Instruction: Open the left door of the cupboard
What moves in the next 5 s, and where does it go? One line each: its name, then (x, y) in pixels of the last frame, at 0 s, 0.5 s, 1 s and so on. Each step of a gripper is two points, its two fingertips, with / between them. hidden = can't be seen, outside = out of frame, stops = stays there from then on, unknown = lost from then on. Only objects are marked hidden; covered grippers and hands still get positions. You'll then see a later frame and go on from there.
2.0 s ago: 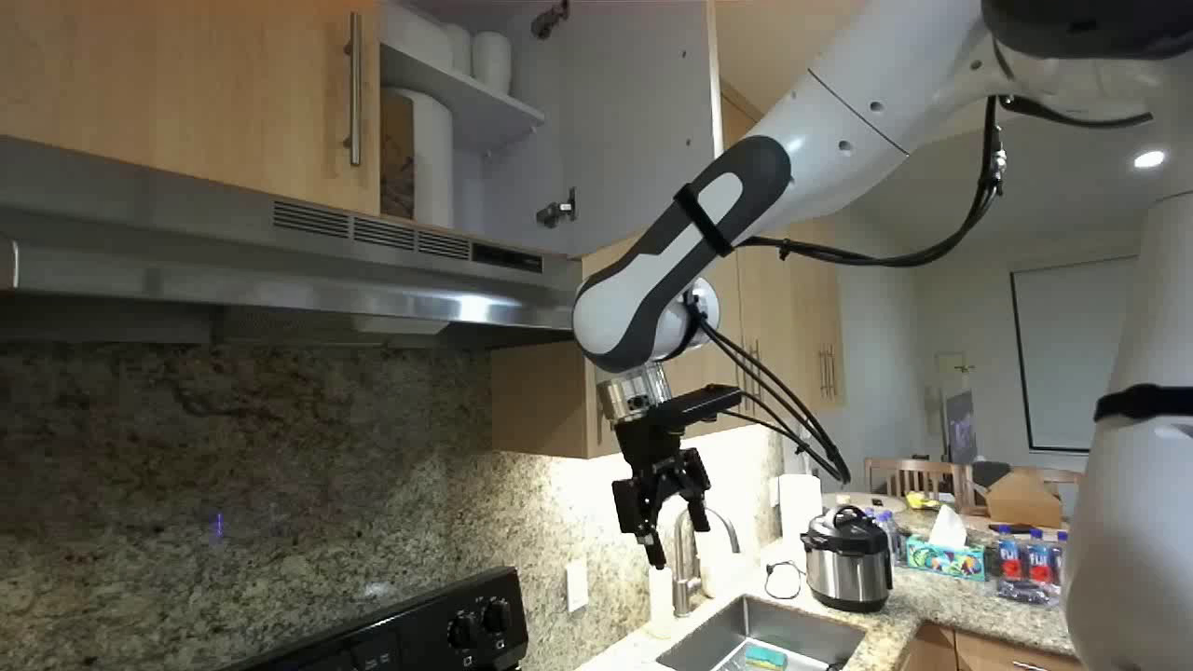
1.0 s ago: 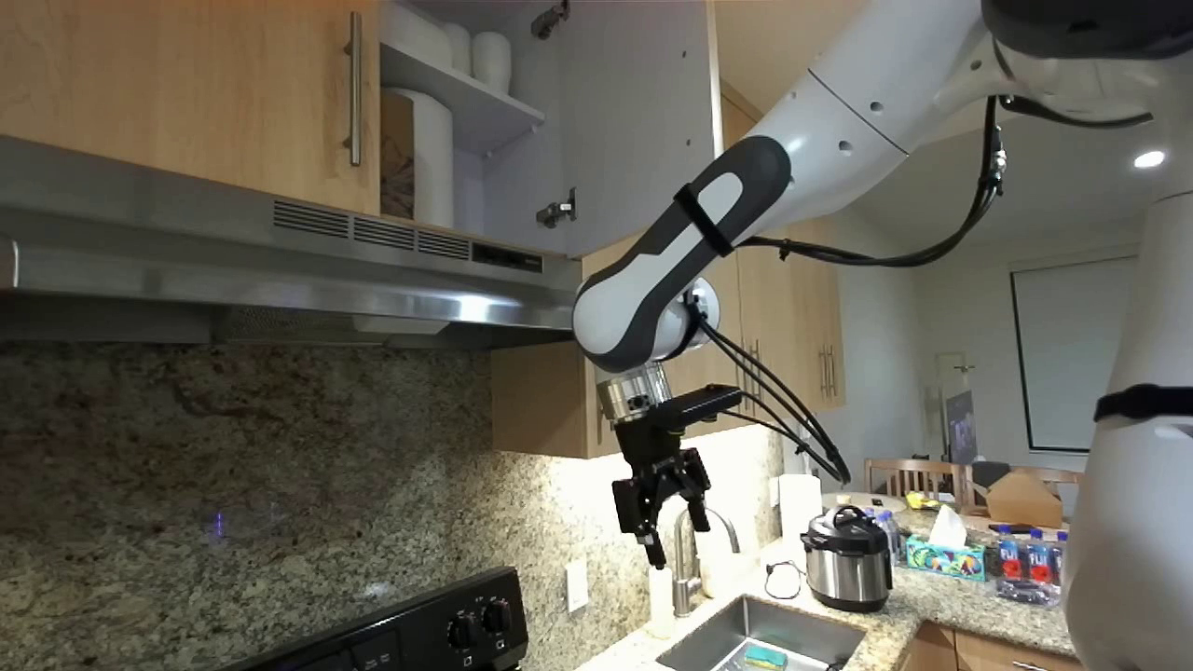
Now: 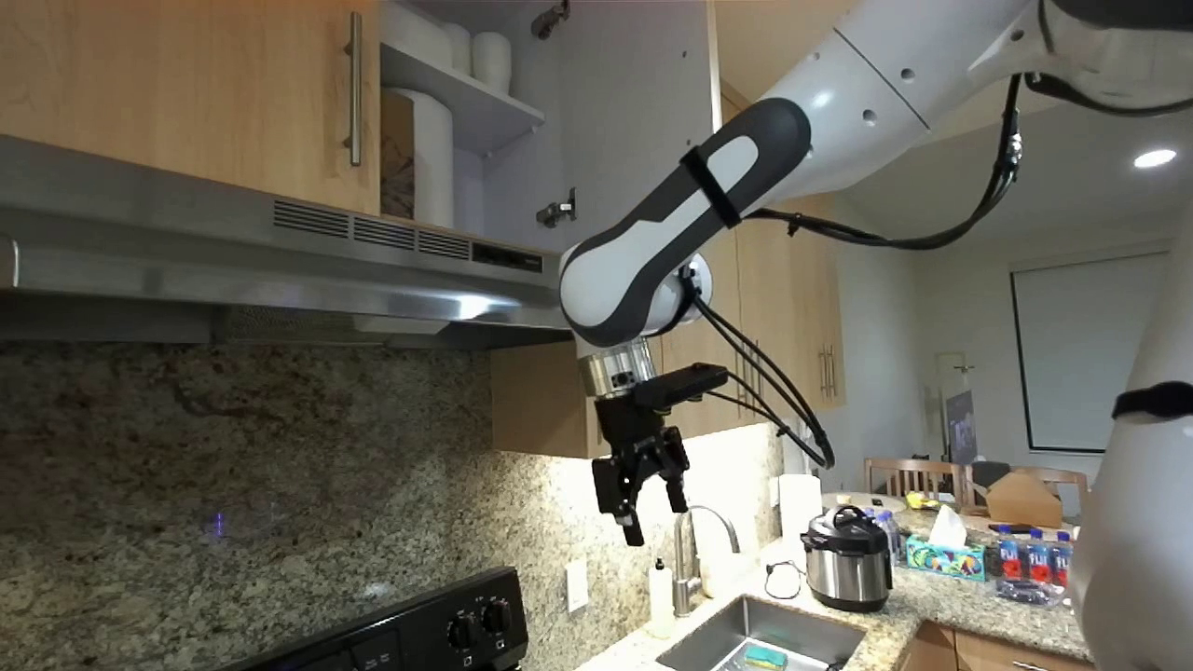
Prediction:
gripper: (681, 513)/(639, 544) (660, 440)/(622, 472) (617, 325)/(586, 362) (522, 222)/(477, 250) (452, 147)/(387, 163) (458, 145)/(394, 160) (441, 123)/(380, 140) (386, 95)/(336, 104) (387, 90)/(347, 95) (368, 97)/(336, 94) (357, 103)/(328, 97)

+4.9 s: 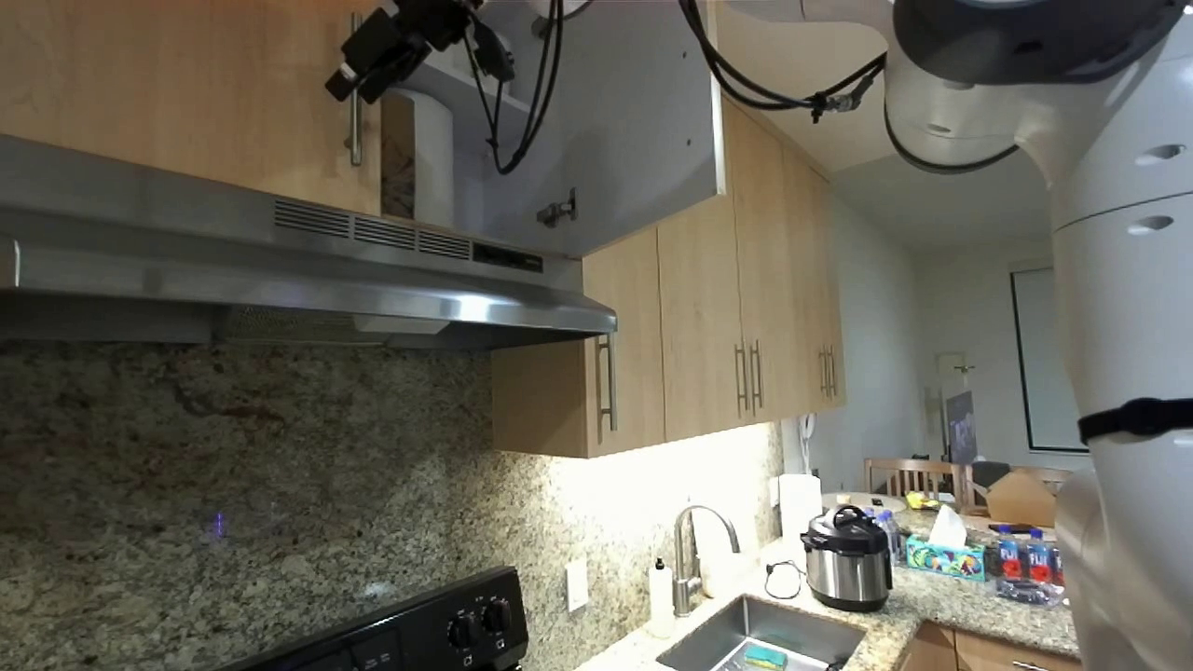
gripper: (365, 100)/(335, 95) (338, 105)/(311, 100) (309, 102)/(283, 93) (323, 65)/(297, 56) (389, 38)/(360, 35) (387, 92)/(359, 92) (366, 121)/(337, 119) (343, 119)/(312, 112) (336, 120)/(304, 104) (334, 117)/(303, 99) (338, 108)/(310, 91)

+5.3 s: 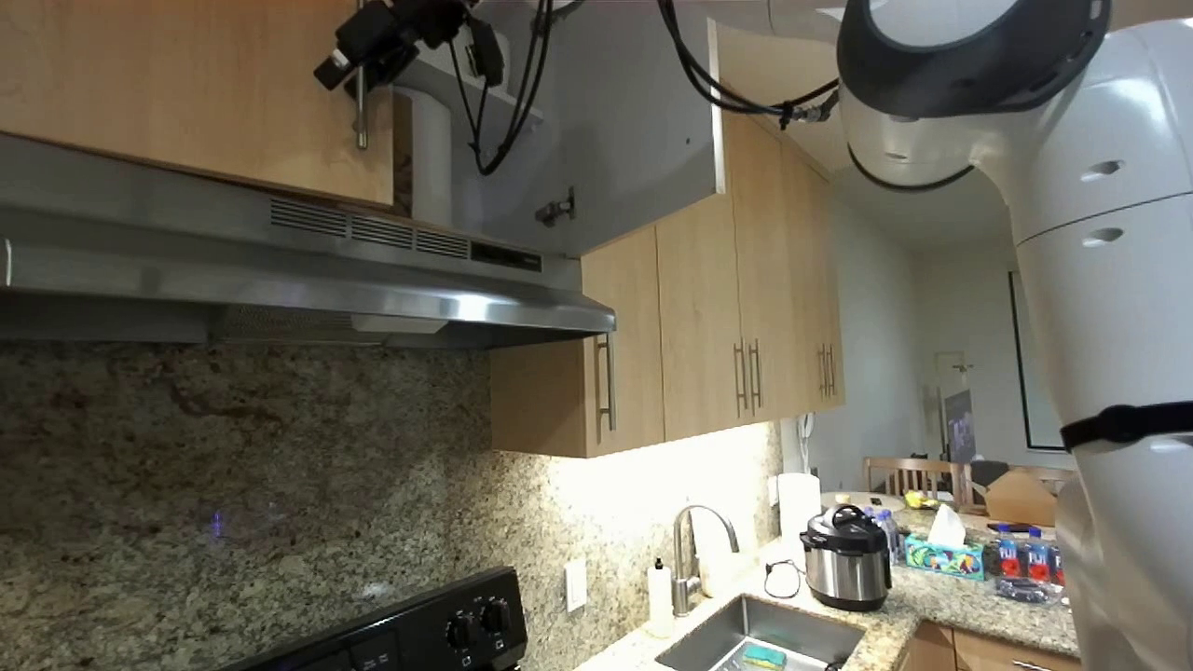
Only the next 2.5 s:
wooden cupboard door with metal handle: (203, 82) (208, 79) (210, 75) (200, 66) (183, 55) (166, 43)
gripper: (347, 97)/(322, 84) (353, 80)/(325, 71) (352, 56)/(307, 47) (340, 2)/outside outside outside

